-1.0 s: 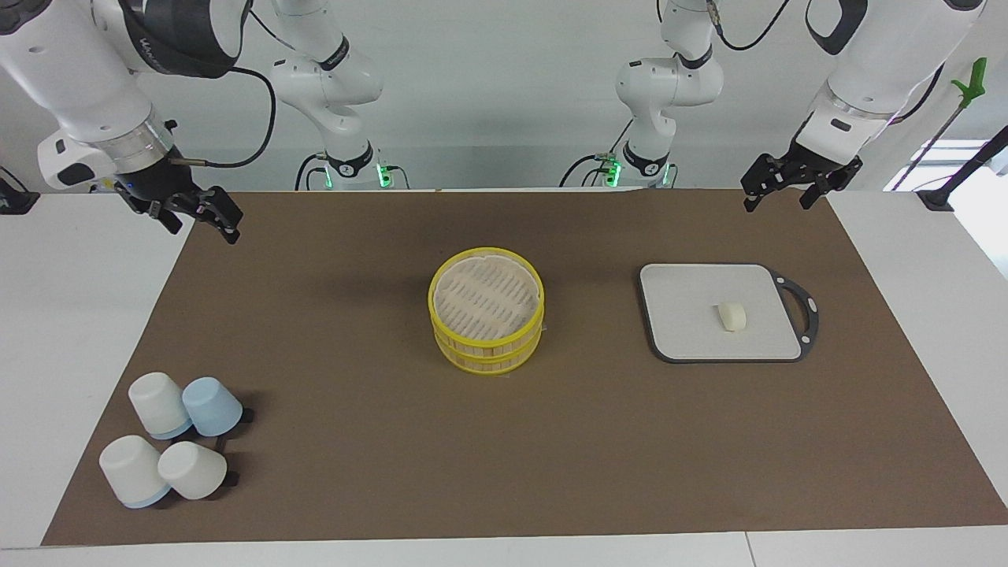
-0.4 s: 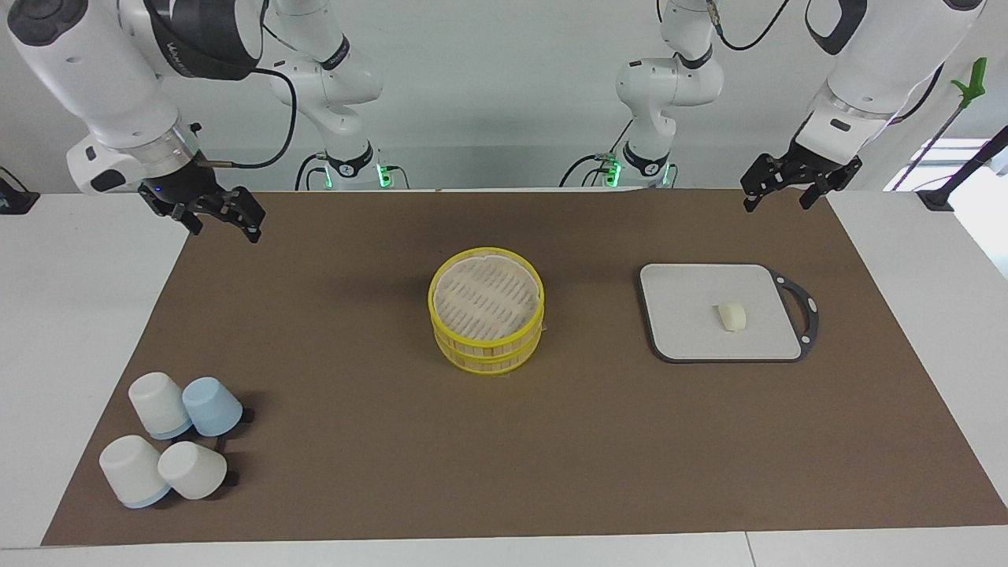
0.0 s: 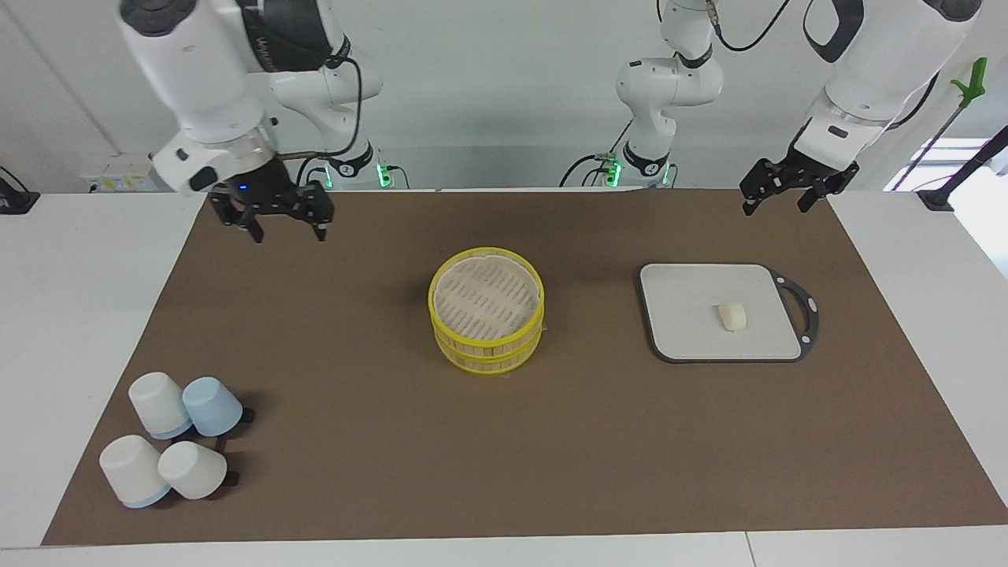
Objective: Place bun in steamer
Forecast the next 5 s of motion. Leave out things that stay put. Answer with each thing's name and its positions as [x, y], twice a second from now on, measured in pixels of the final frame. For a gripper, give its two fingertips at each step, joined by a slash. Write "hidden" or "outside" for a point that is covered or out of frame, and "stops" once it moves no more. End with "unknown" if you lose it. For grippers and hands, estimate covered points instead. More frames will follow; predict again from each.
yellow-rimmed steamer lid: [487, 301] [487, 301] [487, 301] [487, 301] [486, 301] [474, 298] [348, 305] [280, 298] [248, 294] [274, 293] [351, 293]
small white bun: [732, 317] [732, 317] [732, 317] [733, 317] [734, 318] [736, 321] [711, 313] [629, 307] [519, 311] [508, 330] [506, 329]
robot's left gripper: [750, 212]/[801, 208] [742, 250]/[787, 247] [727, 303]/[767, 299] [720, 315]/[758, 310] [718, 319]/[748, 315] [727, 321]/[738, 319] [700, 313]/[711, 311] [542, 300]/[554, 296] [501, 333]/[513, 330] [492, 337]/[521, 328] [550, 311]/[591, 296]
robot's right gripper: [265, 239]/[323, 238] [471, 276]/[521, 281] [522, 300]/[569, 304] [528, 308]/[555, 311] [536, 308]/[548, 309] [532, 303]/[535, 303] [409, 302]/[414, 302] [318, 287]/[323, 287] [318, 284]/[322, 283] [318, 283]/[322, 283] [383, 295]/[387, 295]

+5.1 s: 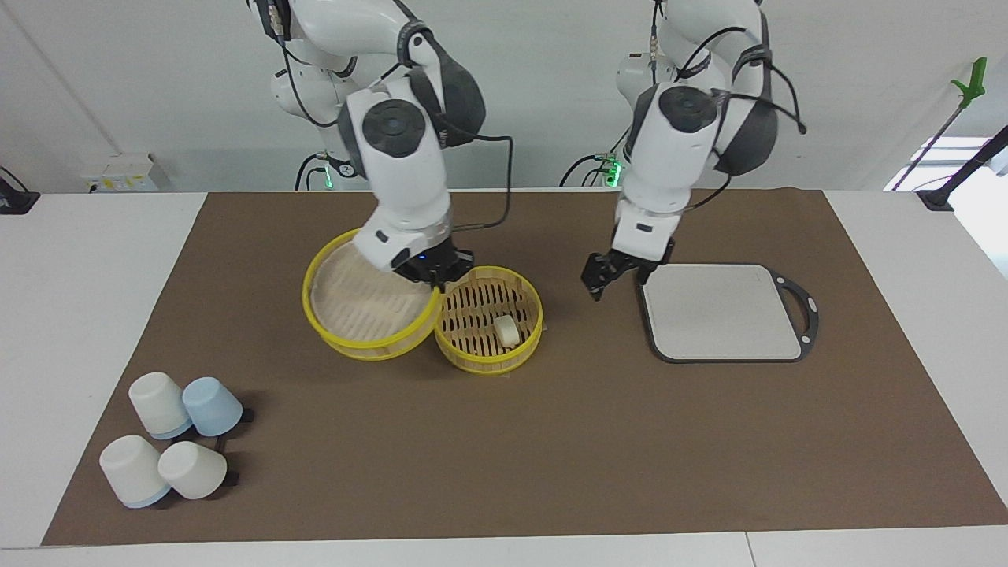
yellow-rimmed steamer lid: [372, 293] [469, 298] [486, 302] stops
robot's left gripper: [597, 298]/[639, 283] [728, 250]/[774, 241] [738, 222]/[786, 217] [747, 217]/[796, 213] stops
robot's right gripper: [437, 290]/[441, 290] [532, 306]/[536, 306] [542, 307]/[546, 307] [542, 307]/[545, 308] [540, 304]/[543, 305] [525, 301]/[556, 304] [421, 304]/[470, 314] [271, 253]/[324, 258] [250, 240]/[301, 244] [212, 251]/[265, 256] [215, 253]/[269, 258]

